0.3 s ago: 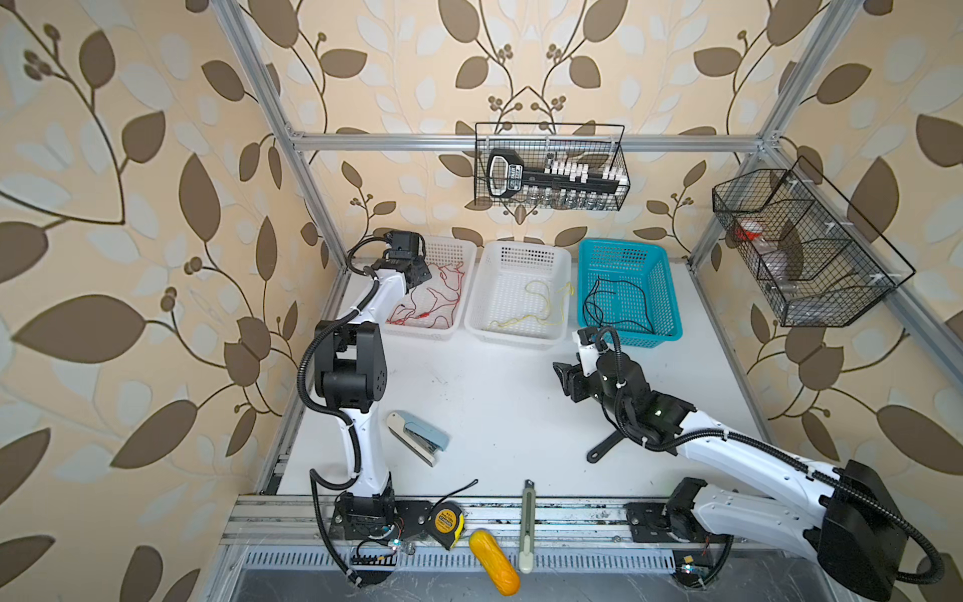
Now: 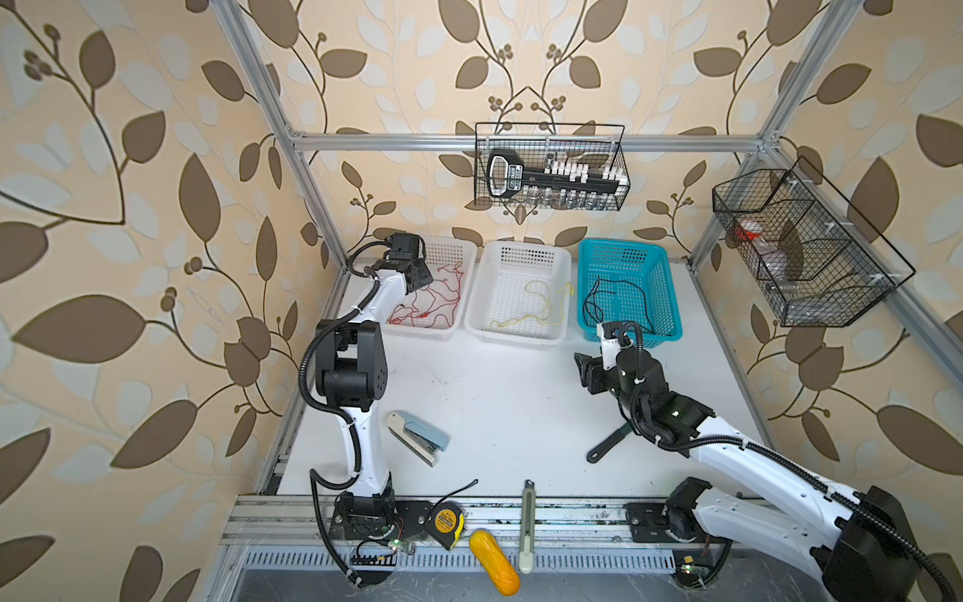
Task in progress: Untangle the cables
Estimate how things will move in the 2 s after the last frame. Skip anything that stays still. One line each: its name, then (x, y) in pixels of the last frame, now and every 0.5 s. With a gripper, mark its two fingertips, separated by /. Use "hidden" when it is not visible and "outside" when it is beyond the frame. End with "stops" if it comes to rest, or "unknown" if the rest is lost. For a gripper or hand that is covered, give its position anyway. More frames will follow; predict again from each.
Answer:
left gripper: (400, 286)/(429, 275) (397, 309)/(423, 300) (367, 349)/(411, 339) (354, 367)/(408, 353) (364, 367)/(417, 355)
right gripper: (578, 357)/(618, 349) (610, 351)/(655, 351) (628, 349)/(680, 357) (633, 352)/(689, 361) (632, 354)/(691, 361)

